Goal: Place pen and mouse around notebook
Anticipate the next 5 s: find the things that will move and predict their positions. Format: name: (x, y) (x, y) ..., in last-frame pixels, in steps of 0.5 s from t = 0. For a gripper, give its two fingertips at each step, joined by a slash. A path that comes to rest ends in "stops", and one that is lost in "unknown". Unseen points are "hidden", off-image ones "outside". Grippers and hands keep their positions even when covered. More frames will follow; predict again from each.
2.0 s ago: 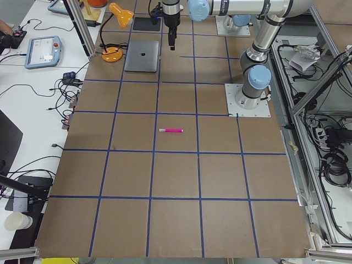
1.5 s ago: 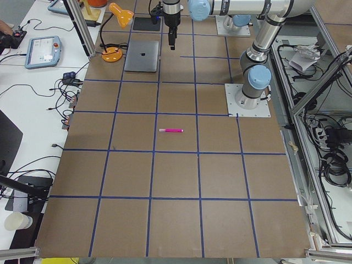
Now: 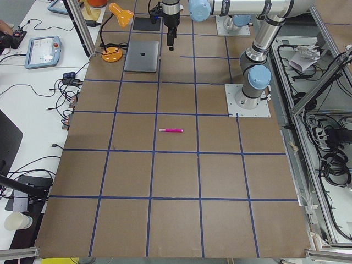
white computer mouse: hidden hidden hidden hidden (176, 7) (176, 7) (176, 7) (176, 7) (175, 3) hidden (152, 5)
right gripper: (171, 51)/(171, 47) (168, 60)/(168, 56) (165, 69)/(165, 65) (165, 91)/(165, 87) (165, 116)/(165, 111) (166, 127)/(166, 122) (166, 131)/(166, 126) (167, 133)/(167, 128) (167, 134)/(167, 129) (167, 135)/(167, 130) (164, 130)/(163, 126)
left gripper: outside outside outside outside (176, 7)/(176, 3) (177, 8)/(177, 5) (177, 10)/(177, 6) (177, 10)/(177, 6) (176, 7)/(176, 2) (162, 3)/(162, 0) (152, 9)/(152, 5)

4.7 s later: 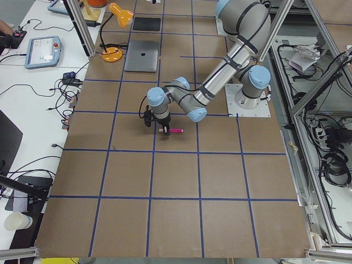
pink pen: (171, 130) (165, 123) (159, 116) (155, 103) (156, 81) (158, 62) (164, 57) (167, 55) stops
white computer mouse: (153, 1) (151, 8) (149, 16) (148, 22) (148, 22) (149, 23) (149, 23) (149, 23) (149, 23) (149, 23) hidden
right gripper: (167, 135)/(167, 131) (162, 127)/(161, 123) (157, 119)/(156, 116) (154, 106)/(153, 104) (157, 84)/(155, 82) (160, 64)/(158, 63) (166, 59)/(163, 58) (168, 57)/(165, 55) (170, 56)/(165, 55) (171, 56)/(165, 54) (166, 57)/(161, 55)
left gripper: (154, 4)/(154, 0) (151, 12)/(151, 8) (149, 20)/(149, 15) (147, 24)/(147, 19) (147, 21)/(147, 16) (146, 18)/(146, 14) outside outside outside outside outside

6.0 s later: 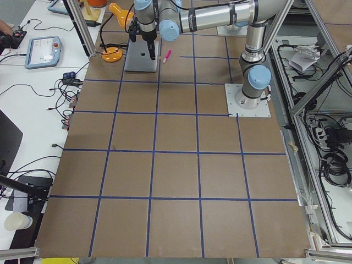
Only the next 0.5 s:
right gripper: (153, 60)/(152, 57) (161, 57)/(160, 54)

